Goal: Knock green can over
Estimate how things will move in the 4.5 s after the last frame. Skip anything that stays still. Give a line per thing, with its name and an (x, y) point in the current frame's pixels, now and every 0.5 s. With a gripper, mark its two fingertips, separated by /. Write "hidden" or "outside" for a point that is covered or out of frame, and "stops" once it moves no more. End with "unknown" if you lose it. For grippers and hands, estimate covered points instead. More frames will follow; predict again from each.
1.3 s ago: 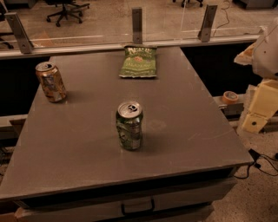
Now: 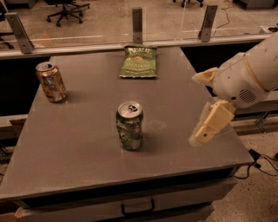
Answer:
green soda can: (130, 126) (130, 126) (130, 126) (130, 126) (130, 126) (128, 121) (122, 106) (120, 99) (119, 97) (119, 97)
robot gripper: (192, 142)/(194, 78) (175, 143)/(181, 81) (164, 144)/(172, 85) (149, 143)/(162, 88) (134, 136)/(155, 86) (121, 124)/(150, 79) (114, 99)/(152, 61) (117, 85)/(157, 51) (147, 80)/(191, 41) (177, 81)/(222, 34)

